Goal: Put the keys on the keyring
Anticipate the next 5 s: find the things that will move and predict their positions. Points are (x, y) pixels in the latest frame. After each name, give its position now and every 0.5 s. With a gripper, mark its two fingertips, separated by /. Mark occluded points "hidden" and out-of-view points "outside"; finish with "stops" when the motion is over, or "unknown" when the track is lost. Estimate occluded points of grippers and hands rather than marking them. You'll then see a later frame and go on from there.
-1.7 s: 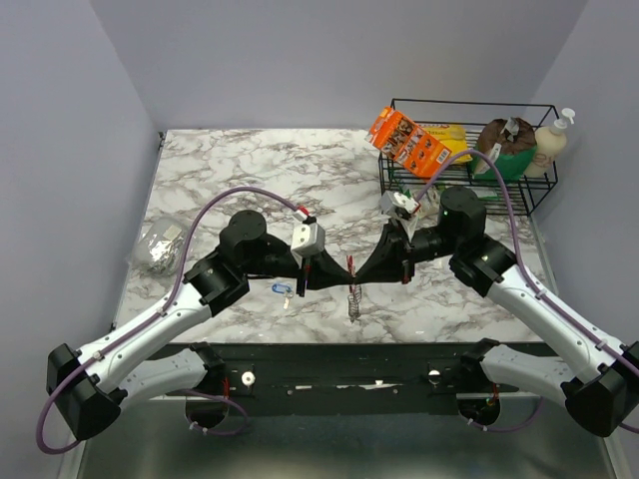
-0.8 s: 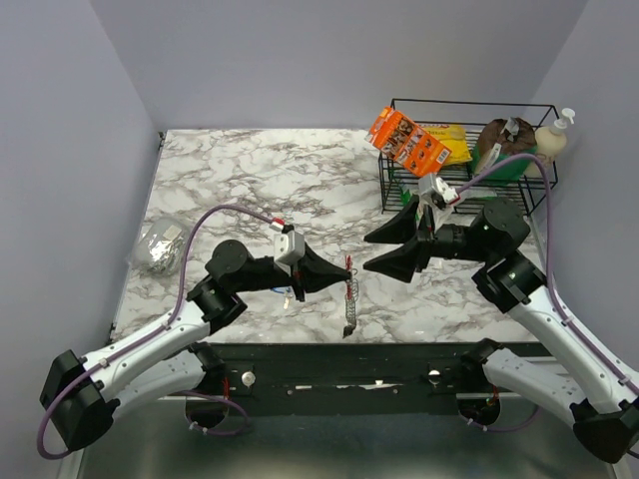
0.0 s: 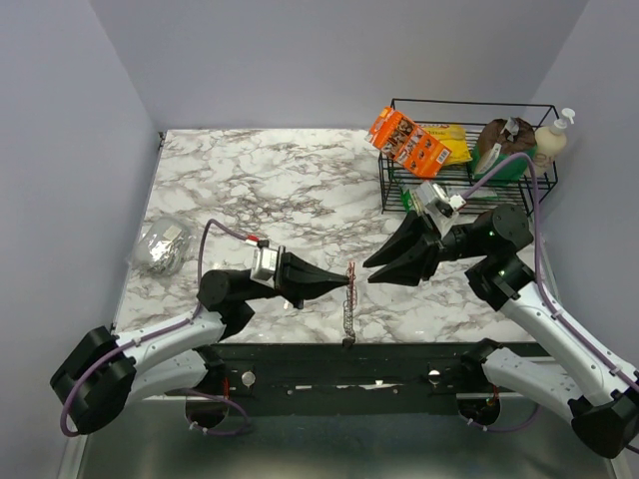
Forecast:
red keyring holder with metal rings: (350, 300) (350, 302) (348, 293) (348, 287) (346, 285) (345, 290) (349, 287) stops
robot's left gripper: (349, 279)/(349, 279) (353, 282)/(353, 282) (347, 279)/(347, 279) (350, 274)/(350, 274) (348, 272)/(348, 272) (347, 274)/(347, 274) (350, 271)/(350, 271) (351, 269)/(351, 269) (334, 248)/(339, 278) (332, 242)/(337, 272) (350, 256)/(350, 277)
robot's right gripper: (369, 276)/(364, 264) (368, 277)/(363, 264) (364, 274)/(361, 265) (363, 271)/(361, 263) (361, 266)/(360, 259) (358, 273)/(356, 260) (355, 273)/(353, 261) (353, 267)/(353, 267) (355, 267)/(355, 267) (354, 268)/(354, 268) (358, 273)/(358, 273)

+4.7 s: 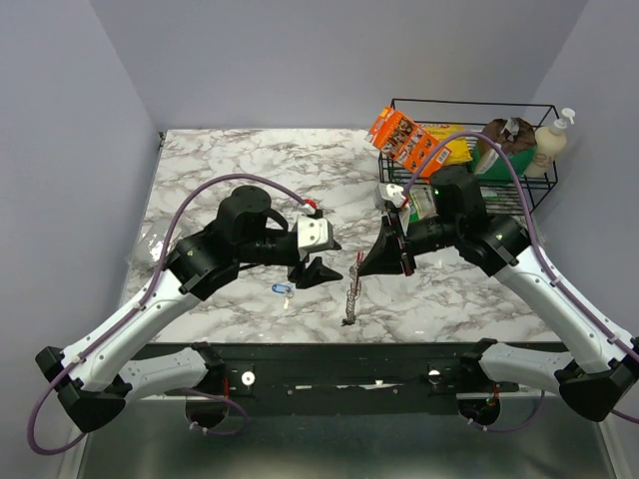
red keyring holder with metal rings: (354, 286) (352, 287) (349, 288) (345, 290) (340, 292) (328, 304) (329, 311) (335, 307) (335, 302) stops
robot's left gripper: (342, 251)/(344, 277) (354, 261)/(353, 277) (358, 271)/(358, 271) (351, 281)/(351, 281) (339, 285)/(339, 285) (327, 300)/(327, 300) (328, 302)/(328, 302) (337, 296)/(337, 296) (332, 296)/(332, 296) (333, 289)/(333, 289) (334, 289)/(334, 289)
robot's right gripper: (358, 271)/(358, 271) (358, 273)/(358, 273) (358, 273)/(358, 273) (364, 273)/(367, 243) (366, 270)/(368, 238) (370, 284)/(365, 250) (370, 286)/(364, 252) (363, 278)/(359, 251) (351, 265)/(346, 253) (347, 262)/(344, 258) (345, 263)/(341, 260)

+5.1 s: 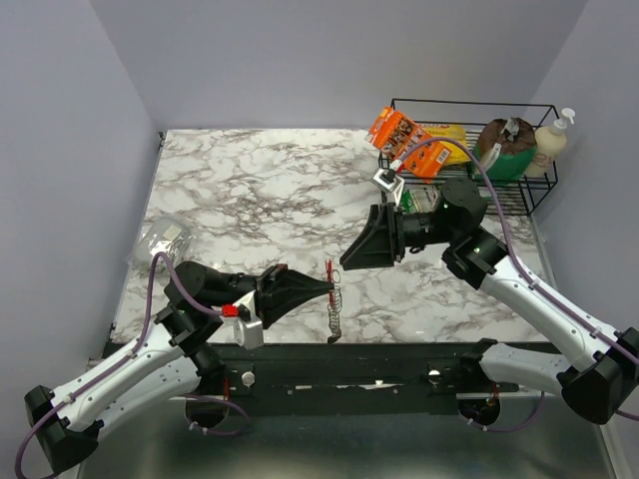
red keyring holder with metal rings: (333, 298) (334, 298) (334, 298) (334, 297) (335, 283) (348, 281) (356, 284) (358, 295) (358, 289) (356, 282) (354, 270)
robot's left gripper: (334, 289)/(334, 289) (335, 287)/(335, 287) (334, 284)/(334, 284) (335, 286)/(335, 286) (332, 269)/(334, 289) (319, 211)/(342, 246) (344, 243)/(349, 275) (363, 269)/(362, 284) (363, 278)/(363, 278) (359, 265)/(359, 265) (356, 254)/(356, 254)
robot's right gripper: (343, 265)/(340, 262) (341, 272)/(336, 269) (341, 272)/(338, 271) (339, 275)/(339, 275) (341, 265)/(341, 265) (353, 259)/(353, 259) (360, 275)/(360, 275) (362, 282)/(362, 282) (362, 281)/(362, 281) (368, 275)/(372, 251) (371, 263)/(370, 244)

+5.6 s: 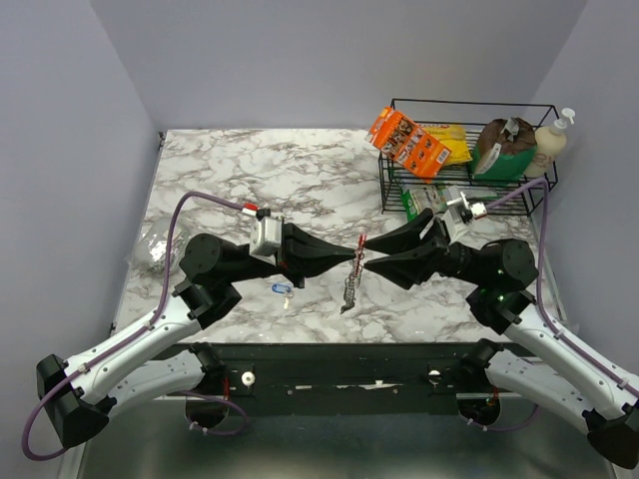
red keyring holder with metal rings: (354, 271) (354, 283) (355, 278) (355, 273) (356, 288) (364, 283) (357, 283) (357, 285) (355, 289) (354, 289) (352, 284)
key with blue tag: (284, 292) (284, 292) (284, 292) (284, 292) (284, 292) (284, 292) (284, 292) (284, 292) (286, 292) (294, 257) (306, 248)
robot's left gripper: (356, 253)/(356, 253) (357, 254)/(357, 254) (357, 254)/(357, 254) (355, 248)/(356, 256) (335, 207)/(352, 241) (300, 218)/(327, 219) (284, 279)/(301, 278) (284, 286)/(295, 286) (291, 284)/(291, 284) (292, 257)/(292, 257) (304, 236)/(304, 236)
robot's right gripper: (365, 261)/(364, 242) (361, 257)/(359, 246) (360, 252)/(360, 252) (360, 253)/(360, 253) (362, 262)/(362, 262) (369, 263)/(369, 263) (362, 266)/(362, 266) (362, 268)/(362, 268) (362, 268)/(362, 268) (359, 270)/(359, 270) (355, 263)/(355, 263)

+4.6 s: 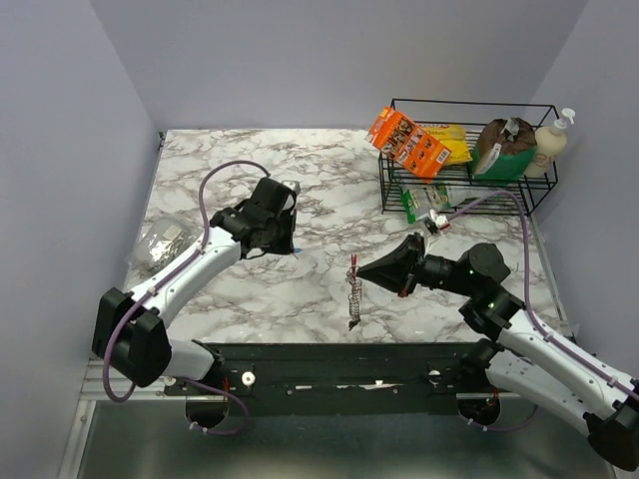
red keyring holder with metal rings: (354, 289) (351, 283) (350, 281) (348, 280) (348, 279) (350, 277) (353, 278) stops
key with blue tag: (296, 251) (307, 248) (322, 257) (337, 265) (344, 267) (348, 267) (349, 261) (349, 257) (348, 263) (352, 265) (351, 267)
robot's left gripper: (293, 250)/(293, 250) (306, 236)/(306, 236) (325, 245)/(325, 245) (339, 257)/(339, 257) (349, 259)/(349, 259) (350, 258)/(350, 258) (349, 253)/(349, 253) (352, 247)/(352, 247) (350, 253)/(350, 253) stops

